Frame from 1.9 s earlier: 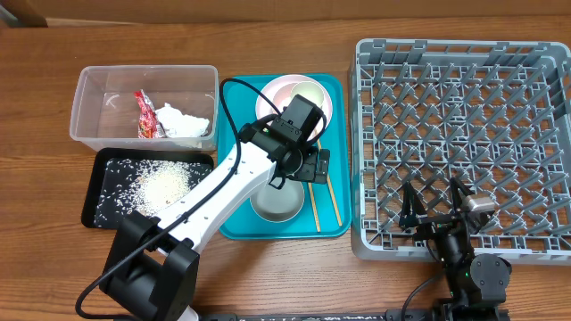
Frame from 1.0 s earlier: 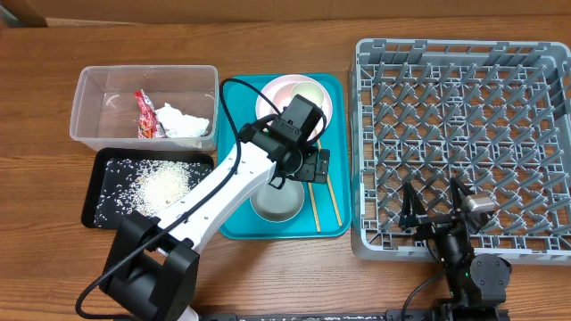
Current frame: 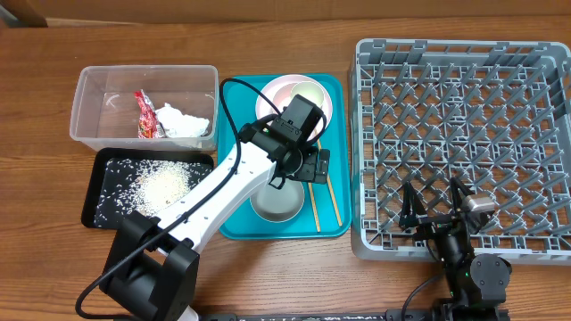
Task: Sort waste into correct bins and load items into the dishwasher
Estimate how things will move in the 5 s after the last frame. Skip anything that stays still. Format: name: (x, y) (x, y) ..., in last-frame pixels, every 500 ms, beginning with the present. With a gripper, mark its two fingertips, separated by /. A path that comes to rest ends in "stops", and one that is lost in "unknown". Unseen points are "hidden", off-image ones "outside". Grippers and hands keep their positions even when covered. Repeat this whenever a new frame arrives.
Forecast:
robot's left gripper: (278, 166)/(320, 170) (278, 166)/(320, 170) (278, 165)/(320, 170) (282, 159)/(324, 164) (284, 142)/(321, 143) (276, 119)/(301, 118) (277, 131)/(296, 130) (175, 119)/(206, 102) (152, 131)/(193, 102) stops

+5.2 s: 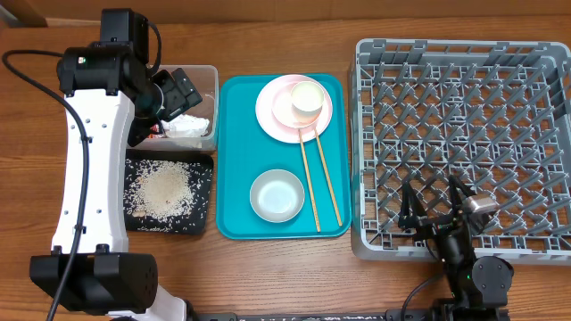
grey bowl: (277, 195) (277, 195) (277, 195) (277, 195) (277, 195) (277, 195) (278, 195) (279, 195) (282, 194) (290, 178) (302, 152)
robot's right gripper: (400, 186)/(444, 176) (408, 186)/(451, 178) (388, 135)/(412, 132) (296, 203)/(315, 194) (260, 222)/(272, 216) (250, 214)/(260, 210) (246, 204)/(257, 200) (255, 213)/(266, 208) (259, 215)/(268, 211) (260, 215)/(260, 215) (294, 164)/(294, 164)

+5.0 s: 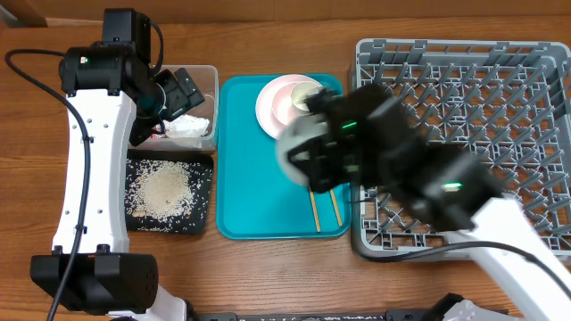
grey bowl: (302, 152) (361, 147) (376, 172) (381, 186) (383, 199) (385, 209) stops
robot's right gripper: (294, 164)/(294, 164) (363, 148)/(363, 148) (381, 169)/(381, 169) (387, 181)/(387, 181) (388, 181)/(390, 185) (425, 161)/(435, 170) (445, 162)/(464, 172) (386, 163)/(420, 163) (372, 166)/(417, 164) stops

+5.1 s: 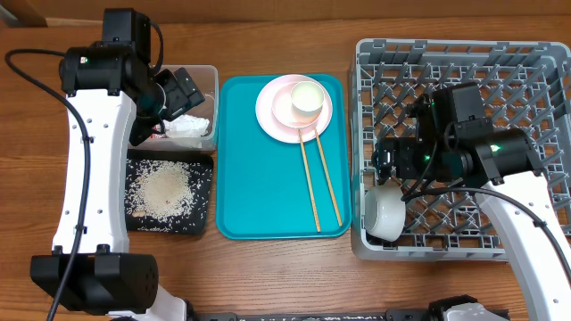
robot's right gripper: (373, 166)/(417, 164) (373, 166)/(417, 164) (373, 166)/(417, 164) (372, 166)/(417, 164) (373, 166)/(418, 164) (373, 166)/(417, 164) (373, 166)/(418, 164) (373, 166)/(417, 164) (373, 166)/(417, 164) (367, 159)/(411, 156) (314, 160)/(331, 157)

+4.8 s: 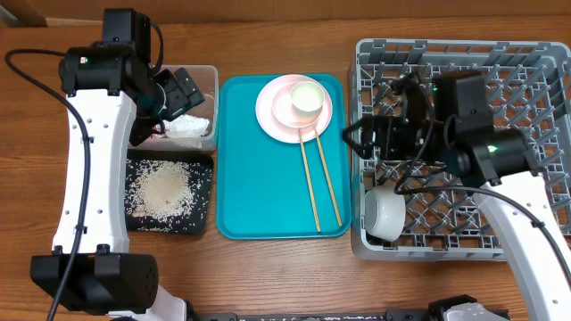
wooden chopstick: (309, 180) (309, 180) (309, 180) (309, 180) (310, 180) (311, 180) (328, 162) (373, 135) (409, 113) hidden hidden
robot's right gripper: (338, 142)/(369, 139) (293, 181)/(307, 177) (301, 178)/(313, 175) (299, 177)/(311, 175) (309, 187)/(321, 185) (314, 196)/(317, 196) (308, 167)/(310, 167) (392, 135)/(393, 135) (404, 132)/(407, 132) (396, 134)/(412, 133) (332, 145)/(346, 143)

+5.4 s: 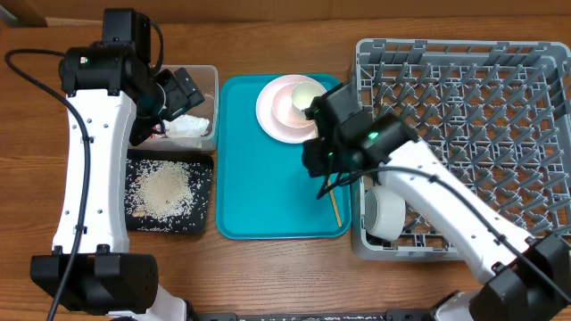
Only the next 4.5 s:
wooden chopstick: (327, 177) (327, 177) (327, 177) (322, 184) stops
robot's right gripper: (305, 166)/(321, 161) (310, 170)/(327, 167) (312, 176)/(328, 173) (316, 182)/(328, 180) (319, 193)/(327, 192) (318, 194)/(330, 196) (319, 197)/(331, 200) (290, 177)/(328, 191) (307, 180)/(322, 188) (309, 186)/(324, 193)

